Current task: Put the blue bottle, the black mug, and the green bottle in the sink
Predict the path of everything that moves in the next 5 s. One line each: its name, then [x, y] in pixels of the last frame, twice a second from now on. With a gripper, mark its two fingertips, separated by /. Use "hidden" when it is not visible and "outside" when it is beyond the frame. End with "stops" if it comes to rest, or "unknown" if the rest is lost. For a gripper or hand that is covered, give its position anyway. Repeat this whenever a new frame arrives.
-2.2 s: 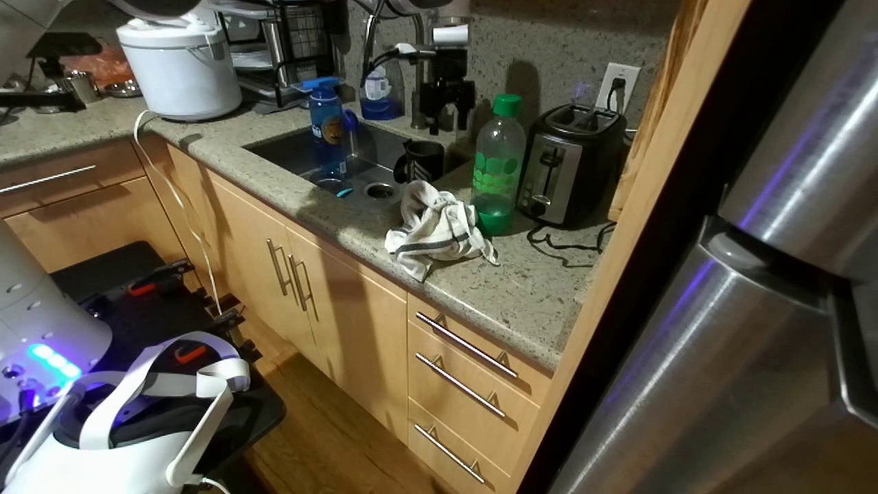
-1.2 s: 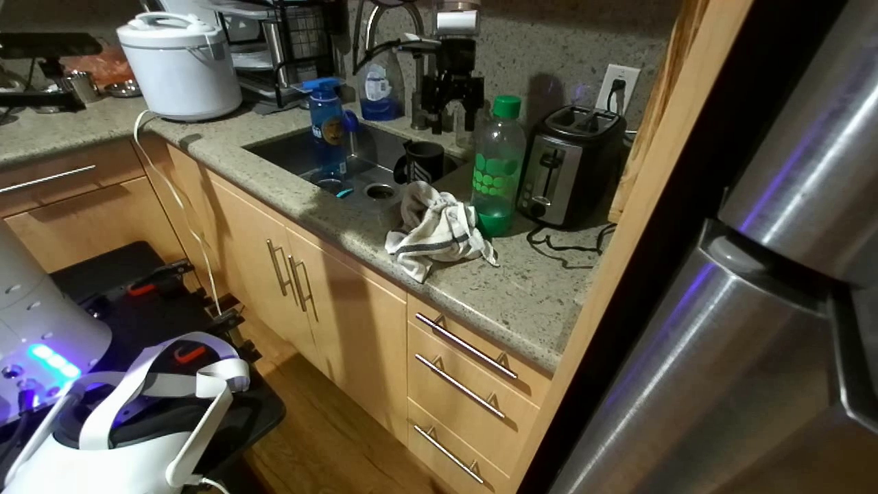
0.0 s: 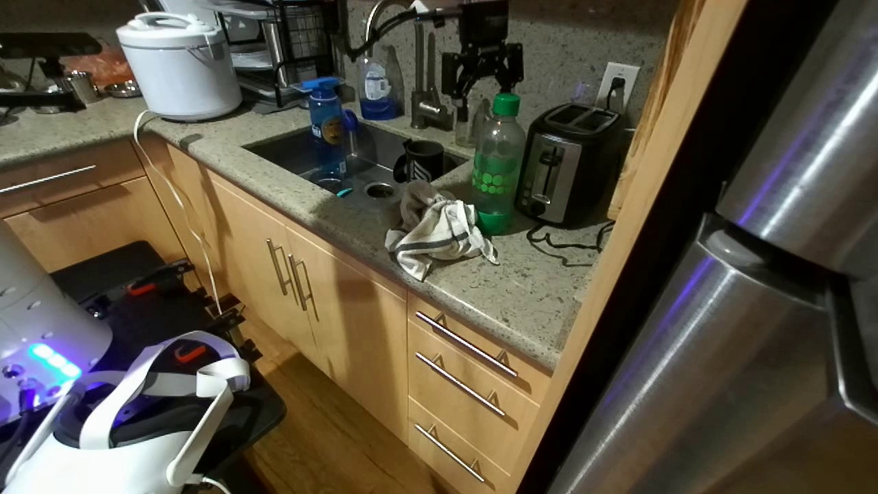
green plastic bottle: [498, 167] [498, 167] [498, 167] [501, 167] [499, 164] [481, 155] [457, 145] [443, 140] [429, 134] [420, 131] [412, 130]
gripper: [466, 120]/[504, 110] [470, 122]/[509, 110] [475, 126]/[515, 114] [489, 124]/[512, 116] [490, 121]/[511, 114] [466, 109]/[484, 102] [444, 100]/[460, 94] [432, 90]/[447, 83] [411, 91]/[424, 85] [401, 91]/[411, 85] [392, 89]/[400, 84]

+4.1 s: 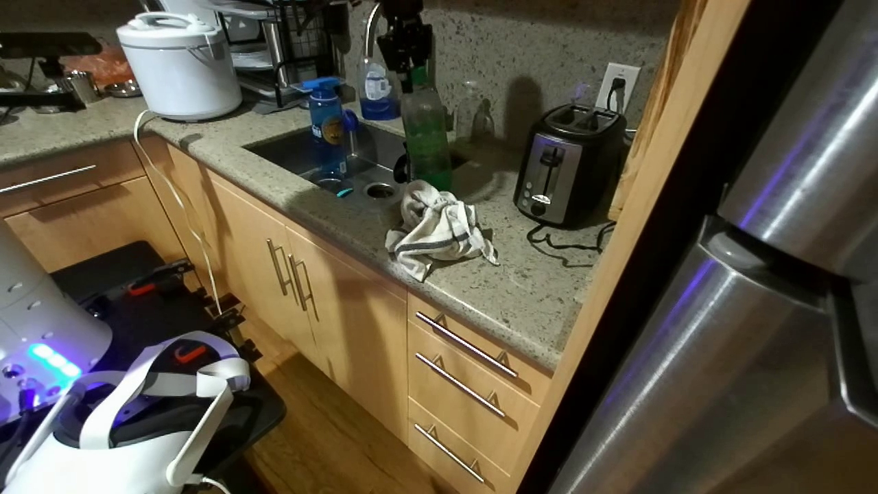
green plastic bottle: [427, 133] [419, 131] [411, 129] [403, 128] [398, 137] [393, 148] [400, 162] [409, 175] [418, 186] stops
gripper: [409, 92]/[421, 85] [400, 90]/[409, 85] [391, 89]/[399, 84] [384, 88]/[391, 83] [381, 99]/[387, 95] [383, 112]/[387, 108] [394, 123]/[398, 119] [410, 143]/[414, 139] [416, 151]/[420, 146] stops

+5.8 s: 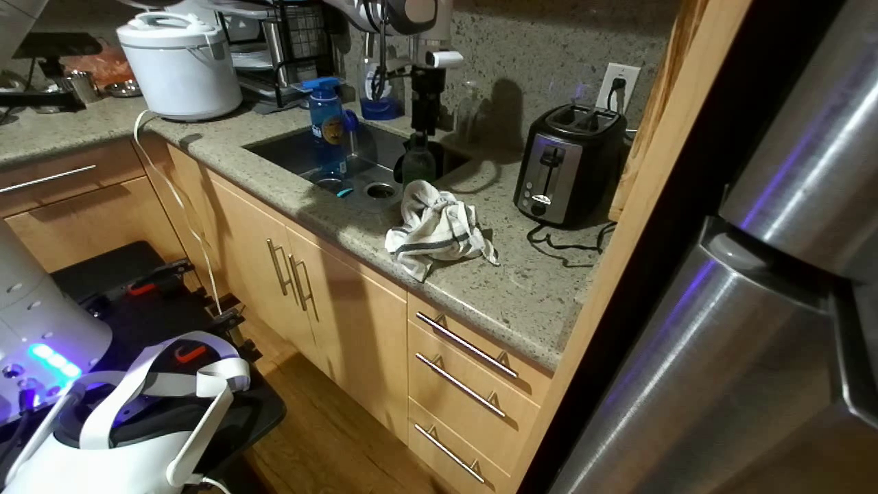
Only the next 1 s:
gripper: [422, 146]/[430, 135] [429, 141]/[441, 132] [435, 129]/[452, 120]

